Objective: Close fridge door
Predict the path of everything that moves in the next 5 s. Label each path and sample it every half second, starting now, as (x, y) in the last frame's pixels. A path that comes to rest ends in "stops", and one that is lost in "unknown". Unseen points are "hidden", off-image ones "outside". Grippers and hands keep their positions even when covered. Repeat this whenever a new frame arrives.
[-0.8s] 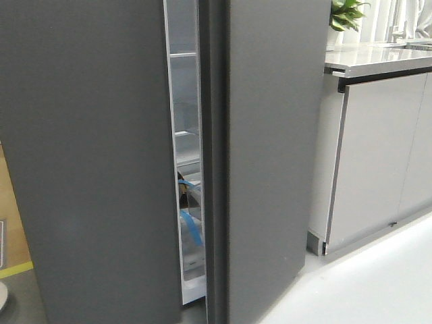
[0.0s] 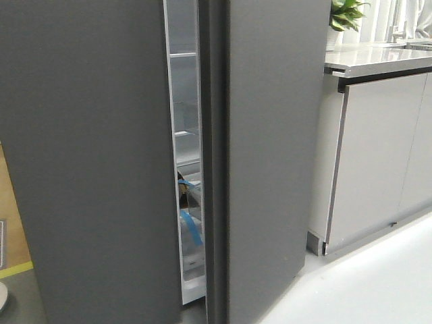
grey fridge door: (260, 152) (253, 153) (247, 155) (254, 155) (266, 155) (274, 155) (281, 155) (286, 155) (289, 155) stops

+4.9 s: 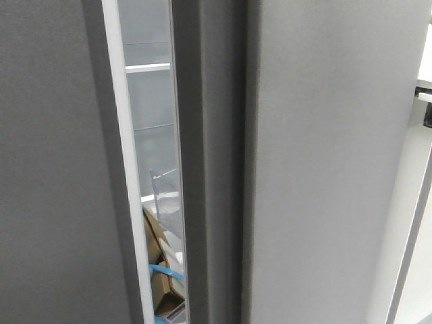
grey fridge door: (292, 155) (279, 155) (267, 155) (251, 155) stops

